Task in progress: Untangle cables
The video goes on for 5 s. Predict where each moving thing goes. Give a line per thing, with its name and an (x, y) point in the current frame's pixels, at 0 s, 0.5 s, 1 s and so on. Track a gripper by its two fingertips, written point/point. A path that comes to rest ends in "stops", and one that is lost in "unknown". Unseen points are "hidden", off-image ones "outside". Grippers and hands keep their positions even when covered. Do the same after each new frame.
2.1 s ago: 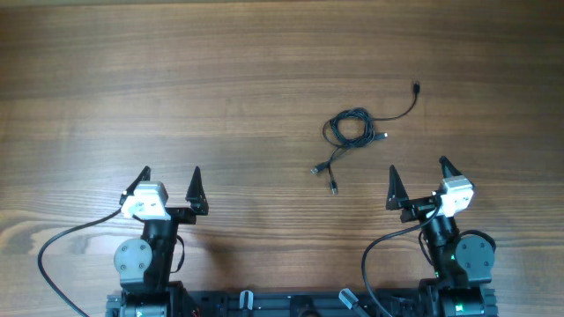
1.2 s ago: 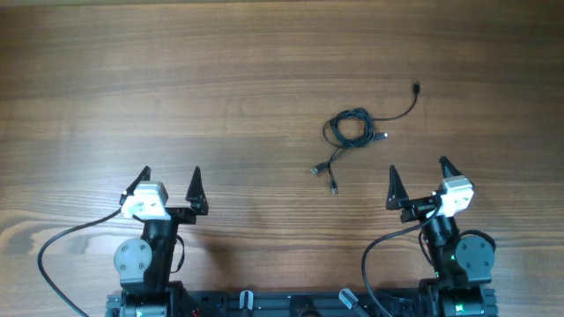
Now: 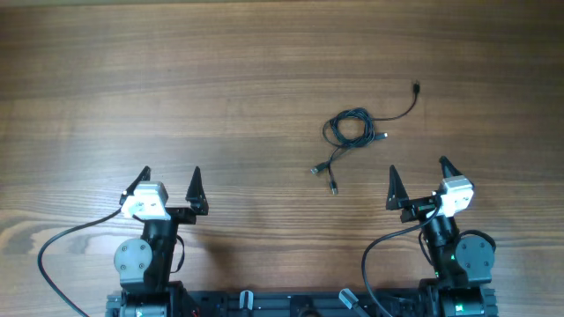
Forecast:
black tangled cables: (354, 132) (354, 132) (354, 132) (354, 132) (354, 132) (352, 133) (348, 134) (343, 135) (316, 138) (290, 141) (283, 141)
robot's left gripper: (150, 168)/(196, 169) (151, 163)/(199, 166) (138, 153)/(193, 163) (119, 155)/(182, 169) (145, 117)/(195, 123) (159, 123)/(202, 120) (177, 129)/(214, 122) (182, 138)/(216, 124) (193, 145)/(218, 134) (223, 150)/(248, 146) (236, 155)/(252, 153)
robot's right gripper: (393, 166)/(440, 158) (393, 166)/(440, 158) (393, 166)/(440, 158) (409, 157)/(415, 167) (420, 132)/(451, 152) (381, 94)/(411, 108) (363, 115)/(388, 123) (353, 121)/(361, 122) (320, 128)/(320, 128) (307, 129)/(307, 129) (296, 135)/(296, 135)

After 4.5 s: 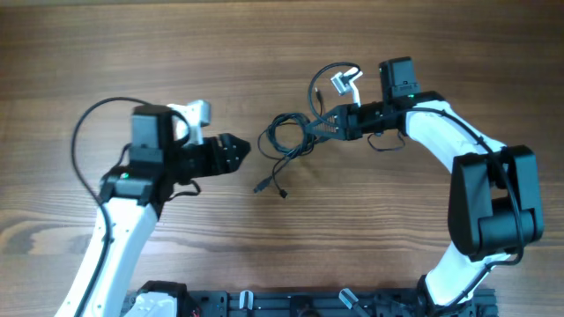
black tangled cables: (290, 141) (283, 141) (277, 141) (288, 129) (289, 123) (275, 127) (261, 131) (240, 129) (211, 121) (212, 116) (229, 119)
robot's left gripper: (223, 150)/(248, 146) (236, 155)/(252, 153) (222, 171)/(239, 165) (202, 191)/(228, 175) (212, 151)/(248, 133) (230, 141)/(258, 127) (235, 136)/(260, 124) (219, 123)/(220, 123) (205, 130)/(205, 129) (213, 130)/(213, 129) (212, 128)/(212, 128)
robot's right gripper: (307, 129)/(307, 129) (296, 135)/(296, 135) (294, 128)/(294, 128) (319, 104)/(319, 104) (313, 105)/(313, 105) (290, 113)/(290, 113) (274, 117)/(274, 117) (271, 113)/(273, 114) (235, 141)/(256, 134) (228, 146)/(230, 144) (266, 146)/(267, 146)

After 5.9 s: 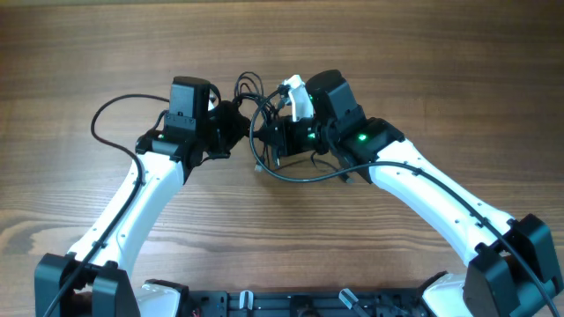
black tangled cables: (260, 123) (269, 125) (279, 126) (287, 127) (280, 132) (287, 133) (290, 136) (291, 137) (290, 137) (299, 143) (305, 148)
robot's left gripper: (248, 124)/(249, 124) (264, 128)/(264, 128) (275, 134)/(275, 134) (285, 138)/(285, 138) (278, 134)/(278, 134) (281, 137)/(281, 137) (278, 141)/(278, 141) (278, 143)/(278, 143) (276, 143)/(276, 143) (288, 151)/(288, 151) (292, 154)/(292, 154)
robot's right gripper: (261, 135)/(262, 135) (266, 126)/(266, 126) (274, 118)/(275, 118) (286, 115)/(287, 115) (280, 110)/(312, 116) (349, 97)/(390, 99) (312, 115)/(328, 97) (305, 96)/(323, 82) (299, 100)/(321, 89) (299, 99)/(321, 86) (283, 105)/(300, 89)

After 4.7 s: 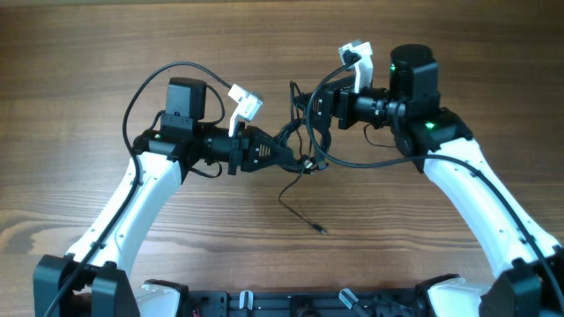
black tangled cables: (305, 147) (304, 147) (300, 144) (307, 144) (294, 122) (300, 122) (305, 122) (324, 108) (320, 103) (298, 113) (297, 129)
robot's left gripper: (292, 154)/(292, 154) (292, 154)/(292, 154) (292, 152)/(292, 152) (294, 150)/(294, 150) (284, 137)/(285, 137) (298, 150)/(298, 150) (293, 144)/(304, 156) (267, 145)/(288, 116) (295, 128)/(308, 106) (296, 120)/(296, 120) (292, 128)/(292, 128)
robot's right gripper: (295, 101)/(317, 90) (282, 104)/(299, 90) (320, 93)/(345, 98) (394, 90)/(425, 110) (354, 100)/(375, 110) (313, 129)/(321, 120) (308, 127)/(308, 127) (342, 101)/(343, 101) (329, 97)/(329, 98) (308, 112)/(309, 113) (344, 117)/(370, 109)

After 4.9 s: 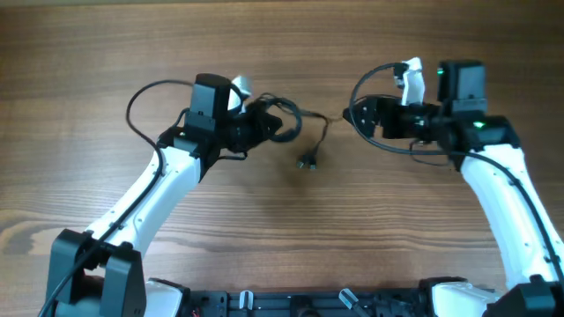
black tangled cables: (289, 122) (306, 135) (300, 132) (298, 130) (300, 131) (299, 133) (298, 136) (302, 140) (311, 147) (320, 153) (324, 156)
robot's left gripper: (280, 123)/(281, 123) (312, 139)/(313, 140) (300, 131)/(301, 131) (278, 114)/(278, 114) (286, 116)/(287, 116) (289, 119)/(289, 120) (281, 110)/(281, 110) (304, 120)/(304, 120) (292, 112)/(292, 112) (301, 132)/(301, 132) (319, 146)/(319, 146)
robot's right gripper: (345, 114)/(374, 114) (333, 135)/(350, 119) (321, 154)/(331, 133) (325, 150)/(325, 150) (316, 153)/(335, 131) (314, 148)/(316, 143) (307, 155)/(307, 155) (304, 132)/(304, 132) (307, 140)/(317, 136) (351, 125)/(355, 107) (328, 132)/(329, 118)

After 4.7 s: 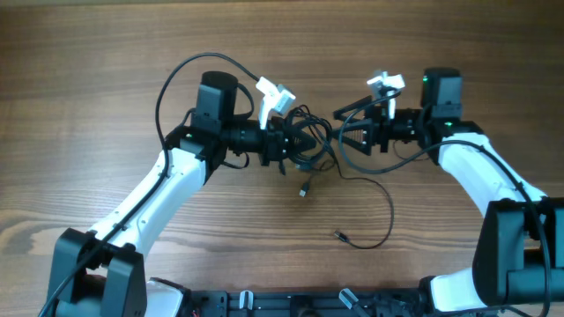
black tangled cables: (323, 156) (324, 157) (325, 157) (337, 149) (347, 144) (349, 134) stops
robot's left gripper: (314, 142)/(314, 142) (319, 147)/(319, 147) (320, 147)/(320, 147) (318, 144)/(321, 149) (266, 106)/(281, 113) (283, 137)/(308, 128) (302, 139)/(331, 119) (324, 126)/(349, 107) (324, 127)/(346, 114) (322, 116)/(340, 107) (324, 112)/(345, 103)
robot's right gripper: (333, 133)/(335, 115) (329, 133)/(329, 120) (323, 135)/(322, 127) (323, 128)/(323, 127) (353, 116)/(353, 115) (354, 105)/(354, 105) (355, 105)/(354, 105) (354, 106)/(354, 106) (351, 107)/(351, 107) (351, 105)/(350, 105) (346, 108)/(345, 108)

